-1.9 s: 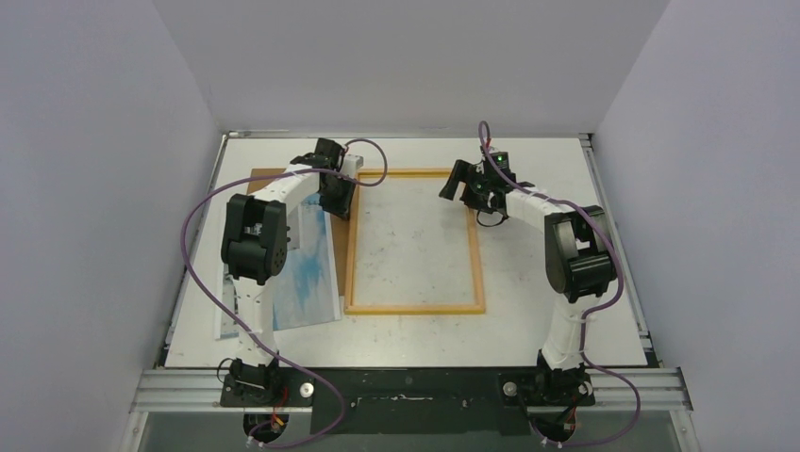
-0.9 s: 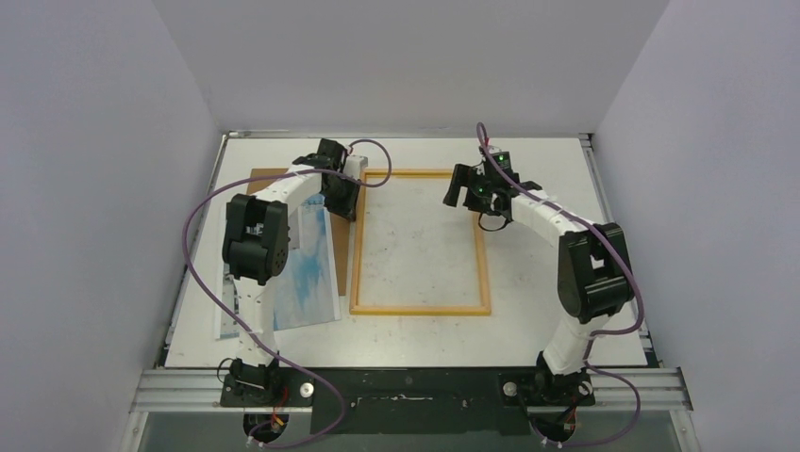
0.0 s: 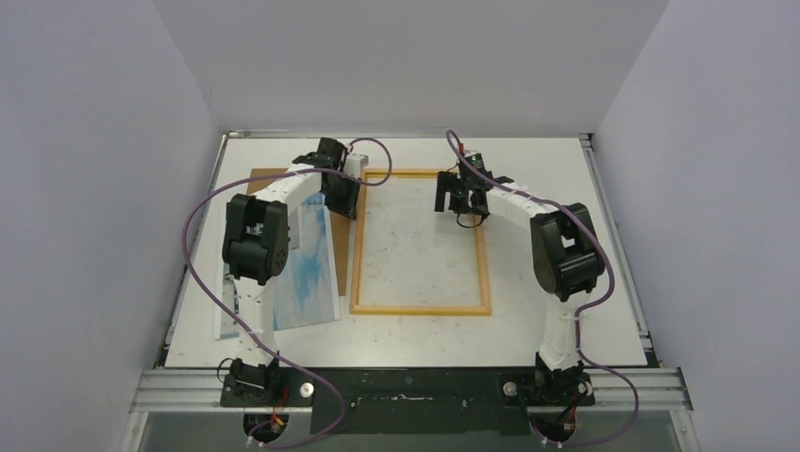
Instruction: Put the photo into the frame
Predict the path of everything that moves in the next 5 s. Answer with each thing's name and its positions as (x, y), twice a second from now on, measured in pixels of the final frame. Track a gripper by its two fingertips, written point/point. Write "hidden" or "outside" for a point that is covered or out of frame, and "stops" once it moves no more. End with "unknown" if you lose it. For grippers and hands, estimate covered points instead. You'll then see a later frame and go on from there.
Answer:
robot's right gripper: (438, 209)/(466, 211) (441, 177)/(470, 180) (436, 192)/(464, 193) (435, 194)/(464, 195) (445, 240)/(472, 239) (443, 241)/(470, 241) (456, 223)/(490, 226) (467, 238)/(501, 242) (468, 230)/(500, 236) (469, 194)/(493, 201) (467, 190)/(487, 196)

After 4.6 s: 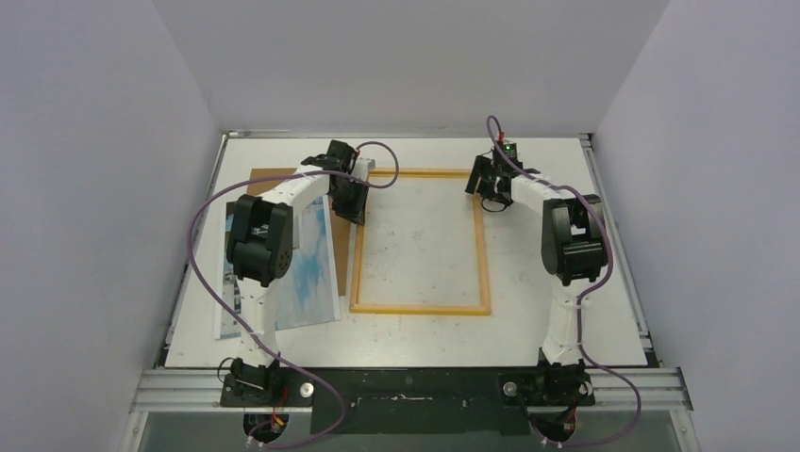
wooden picture frame: (420, 241) (419, 241) (418, 240) (420, 236) (422, 232) (424, 234) (424, 241) (425, 255) stops
clear glazing sheet: (420, 241) (419, 241) (418, 240) (420, 236) (422, 236) (425, 241) (432, 250) (436, 257) stops
robot's left gripper: (359, 222)/(363, 223) (357, 221)/(363, 222) (356, 219)/(361, 220) (370, 198)/(374, 200) (375, 182)/(380, 184) (383, 176)/(387, 180) (371, 188)/(375, 191) (374, 216)/(378, 216) (370, 213)/(382, 212) (414, 215)/(428, 219) (427, 238)/(439, 238)
robot's right gripper: (468, 191)/(490, 198) (468, 195)/(488, 202) (464, 211)/(488, 222) (468, 203)/(494, 214) (480, 203)/(505, 217) (493, 197)/(520, 214) (494, 242)/(522, 260) (487, 238)/(515, 255) (482, 229)/(510, 244) stops

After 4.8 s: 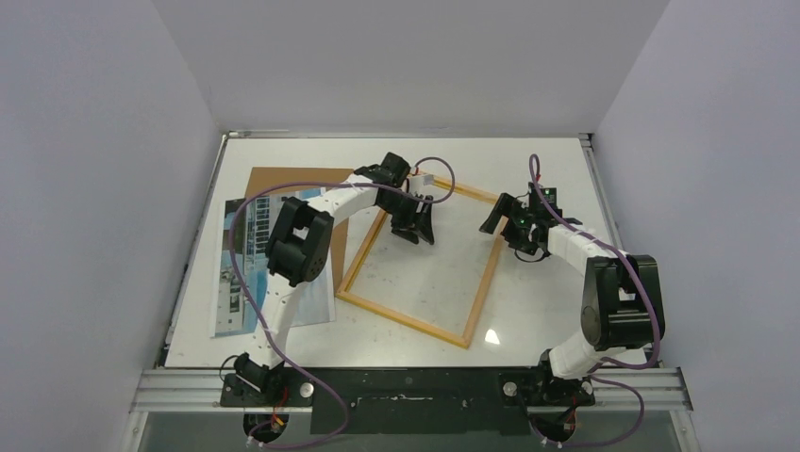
clear glazing sheet: (438, 257) (438, 257) (438, 257) (439, 257) (435, 255) (431, 254) (429, 253) (428, 252) (425, 251) stops
robot's left gripper: (420, 242)/(434, 242) (436, 240)/(446, 239) (444, 241)/(450, 240) (446, 246)/(447, 246) (423, 235)/(424, 235) (399, 225)/(400, 225) (399, 225)/(400, 225) (396, 219)/(397, 219) (395, 219)/(396, 219) (385, 209)/(387, 208) (375, 210)/(385, 210)
robot's right gripper: (481, 229)/(509, 245) (480, 229)/(509, 245) (480, 229)/(508, 245) (480, 228)/(507, 244) (497, 221)/(524, 237) (509, 238)/(533, 259) (488, 245)/(507, 265) (484, 240)/(494, 252) (467, 245)/(472, 251) (452, 247)/(455, 249) (448, 245)/(451, 247)

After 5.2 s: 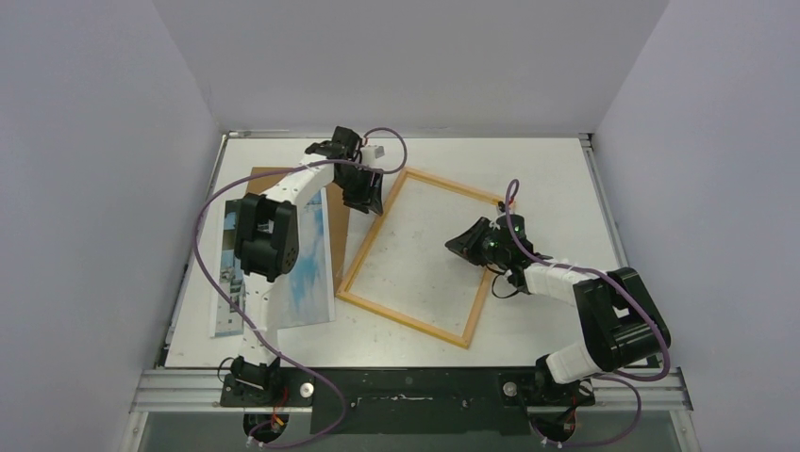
robot's right gripper: (447, 244)/(450, 246) (451, 246)/(454, 248) (454, 250)/(456, 253) stops

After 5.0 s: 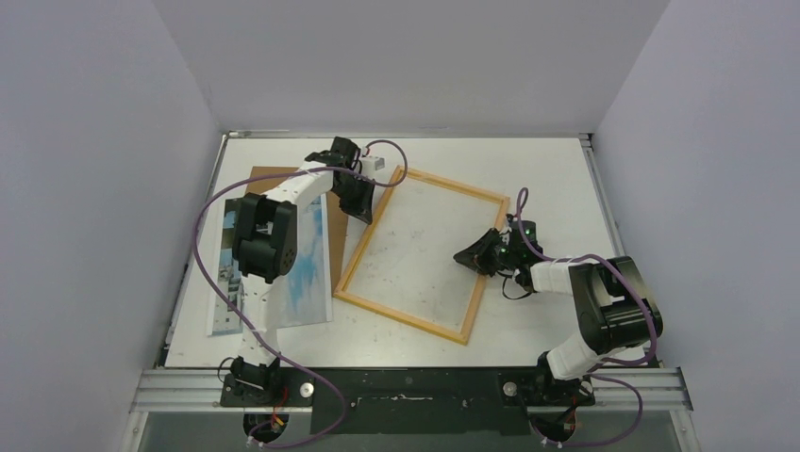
wooden picture frame: (426, 252) (429, 251) (432, 250) (433, 248) (435, 244) (436, 243) (437, 242) (439, 241) (439, 241) (438, 240) (431, 247)
clear glazing sheet: (416, 255) (417, 254) (417, 254) (418, 251) (419, 246) (419, 243) (420, 241) (421, 238) (421, 237) (422, 237) (420, 245)
robot's right gripper: (455, 256)/(456, 258) (455, 256)/(457, 258) (455, 256)/(457, 259) (454, 250)/(457, 252) (450, 242)/(452, 244) (451, 239)/(453, 241) (452, 230)/(454, 232) (453, 230)/(454, 232) (451, 225)/(453, 227) (451, 231)/(452, 233) (449, 239)/(451, 241)

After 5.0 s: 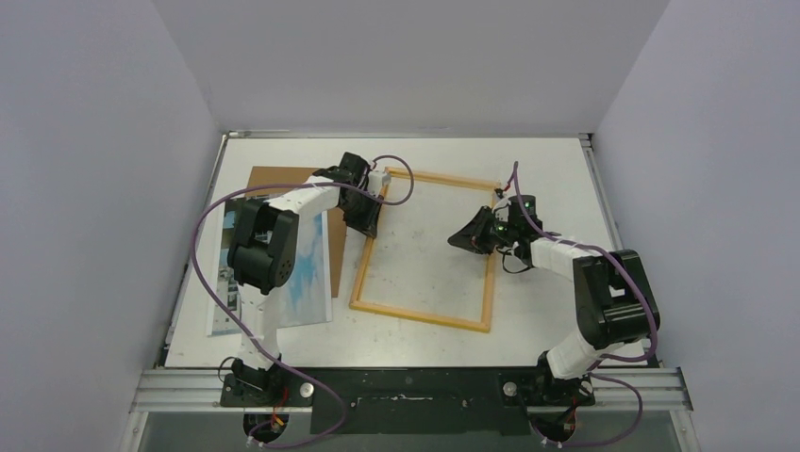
robot's left gripper: (370, 234)/(375, 236) (369, 234)/(374, 235) (366, 233)/(373, 235) (364, 231)/(370, 233) (364, 231)/(369, 233) (364, 231)/(369, 233) (365, 232)/(371, 234) (358, 224)/(363, 225) (354, 225)/(360, 226) stops
robot's right gripper: (450, 239)/(451, 241) (457, 238)/(458, 240) (458, 240)/(459, 242) (458, 241)/(460, 242) (463, 242)/(464, 244) (462, 228)/(463, 229) (459, 229)/(460, 230) (456, 227)/(457, 228) (455, 225)/(456, 226) (455, 223)/(456, 224) (457, 216)/(457, 217)

